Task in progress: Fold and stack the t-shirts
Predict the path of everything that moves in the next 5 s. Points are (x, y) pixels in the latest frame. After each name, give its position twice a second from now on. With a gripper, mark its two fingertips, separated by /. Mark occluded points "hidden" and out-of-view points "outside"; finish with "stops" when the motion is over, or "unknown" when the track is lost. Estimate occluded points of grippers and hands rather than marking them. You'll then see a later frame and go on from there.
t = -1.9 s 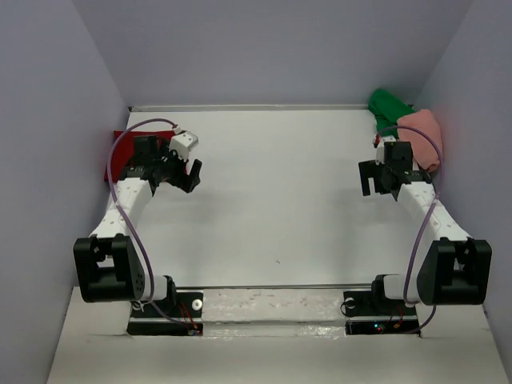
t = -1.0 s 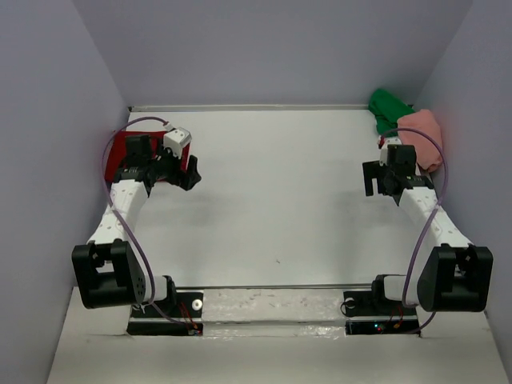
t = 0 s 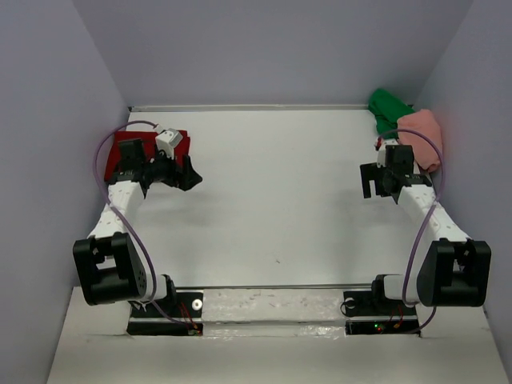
pink t-shirt: (420, 140) (420, 140) (420, 140) (419, 141) (416, 140) (402, 97) (323, 174) (310, 207) stops
robot's left gripper: (184, 169)/(202, 178) (182, 162)/(203, 174) (176, 151)/(198, 161) (169, 152)/(191, 162) (165, 154)/(188, 164) (141, 149)/(167, 155) (150, 160)/(174, 168) (158, 162)/(181, 172) (171, 171)/(191, 182) (209, 188)/(218, 198) (244, 209)/(250, 222)
robot's right gripper: (370, 191)/(397, 187) (382, 173)/(410, 167) (403, 154)/(429, 151) (419, 144)/(439, 142) (422, 142)/(422, 142) (421, 92)/(422, 91) (348, 151)/(361, 140) (351, 166)/(369, 154) (311, 223)/(319, 213) (301, 225)/(309, 214) (341, 205)/(357, 196)

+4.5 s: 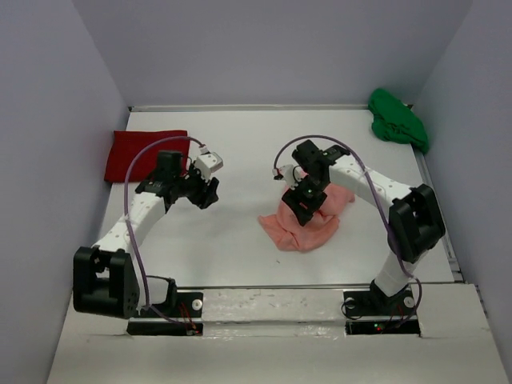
pink t-shirt: (310, 207) (310, 207) (310, 207) (310, 207) (278, 197) (246, 188) (238, 182) (238, 185) (239, 187) (239, 188) (241, 181)
robot's left gripper: (209, 188)/(218, 198) (244, 209)/(250, 222) (251, 213)/(256, 226) (262, 218)/(265, 230) (265, 224)/(265, 224) (227, 154)/(227, 154) (233, 139)/(233, 139) (209, 137)/(209, 137) (200, 158)/(200, 158) (193, 162)/(193, 162) (193, 163)/(193, 163)
robot's right gripper: (301, 225)/(309, 214) (341, 205)/(357, 196) (344, 207)/(360, 198) (344, 207)/(360, 199) (342, 208)/(358, 199) (330, 186)/(343, 178) (303, 181)/(311, 175) (279, 186)/(286, 179) (273, 176)/(280, 171) (275, 191)/(281, 186) (277, 203)/(282, 199)

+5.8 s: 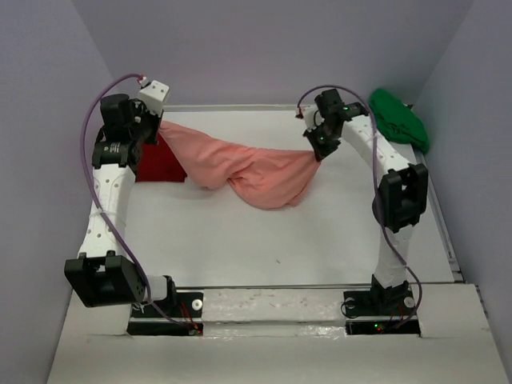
pink t-shirt: (244, 167) (257, 142) (263, 152) (266, 159) (266, 160) (267, 143) (271, 118) (288, 171) (291, 189) stops
robot's left gripper: (157, 123)/(157, 123) (150, 112)/(150, 112) (141, 116)/(141, 116) (127, 99)/(127, 99) (133, 101)/(133, 101) (157, 94)/(157, 94) (141, 76)/(141, 76) (153, 166)/(183, 193) (166, 147)/(191, 170) (191, 127)/(206, 133) (192, 132)/(206, 131)
robot's right gripper: (319, 160)/(319, 160) (358, 110)/(358, 110) (375, 122)/(375, 122) (419, 102)/(419, 102) (408, 97)/(408, 97) (373, 79)/(373, 79) (398, 68)/(398, 68) (381, 174)/(416, 156) (362, 152)/(381, 143) (343, 132)/(350, 130) (346, 136)/(354, 134)

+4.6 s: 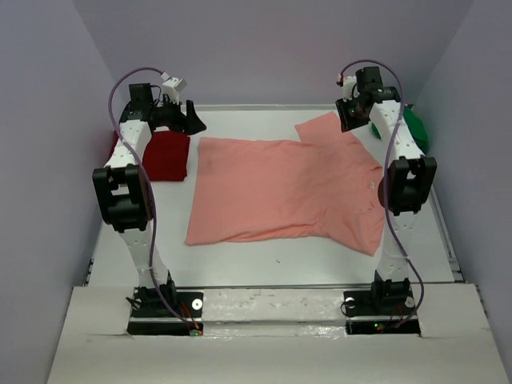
pink t-shirt: (291, 189) (291, 189) (291, 189) (290, 188) (289, 182) (284, 149) (279, 116) (273, 165) (280, 189) (287, 180) (288, 178)
robot's left gripper: (192, 122)/(207, 127) (190, 135)/(204, 135) (200, 142)/(215, 142) (211, 143)/(218, 143) (214, 143)/(214, 143) (212, 142)/(212, 142) (183, 74)/(183, 74) (140, 107)/(140, 107) (160, 100)/(160, 100) (186, 103)/(207, 111) (181, 105)/(205, 119)
robot's right gripper: (341, 130)/(348, 128) (349, 137)/(356, 136) (355, 139)/(362, 138) (357, 139)/(363, 138) (348, 144)/(357, 143) (352, 142)/(352, 142) (389, 83)/(389, 83) (424, 118)/(424, 118) (414, 99)/(414, 99) (356, 103)/(375, 98) (357, 135)/(381, 128)

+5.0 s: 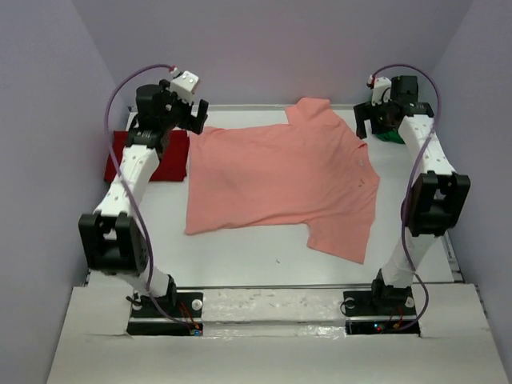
robot's left gripper: (182, 102)/(206, 116) (179, 183)/(198, 204) (177, 199)/(193, 221) (175, 203)/(191, 225) (176, 205)/(192, 226) (176, 203)/(193, 223) (175, 202)/(193, 223) (177, 204)/(194, 224) (178, 215)/(191, 238) (183, 216)/(193, 239) (186, 214)/(195, 232)
robot's right gripper: (356, 133)/(380, 126) (363, 183)/(388, 174) (362, 201)/(381, 198) (365, 207)/(379, 205) (366, 216)/(379, 215) (361, 224)/(373, 223) (358, 225)/(368, 225) (363, 225)/(363, 225) (364, 224)/(364, 224) (365, 220)/(365, 220) (368, 219)/(368, 219)

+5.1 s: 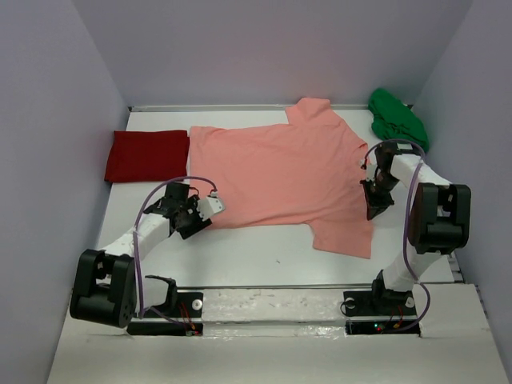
pink t-shirt: (289, 178) (290, 178) (291, 178) (292, 179) (293, 179) (293, 179) (294, 178) (295, 177) (294, 174) (294, 170) (294, 168)
robot's left gripper: (186, 216)/(193, 229) (184, 224)/(186, 227) (182, 222)/(187, 233) (187, 223)/(194, 239) (192, 225)/(198, 239) (197, 232)/(198, 233) (197, 222)/(197, 222) (195, 222)/(195, 222) (194, 214)/(194, 214) (197, 208)/(197, 208) (199, 206)/(199, 206)
robot's right gripper: (368, 219)/(368, 219) (372, 218)/(372, 218) (374, 217)/(374, 217) (375, 217)/(375, 217) (377, 218)/(377, 218) (378, 218)/(378, 218) (380, 218)/(380, 218) (382, 214)/(382, 214) (380, 202)/(380, 202) (377, 192)/(377, 192) (374, 191)/(374, 191)

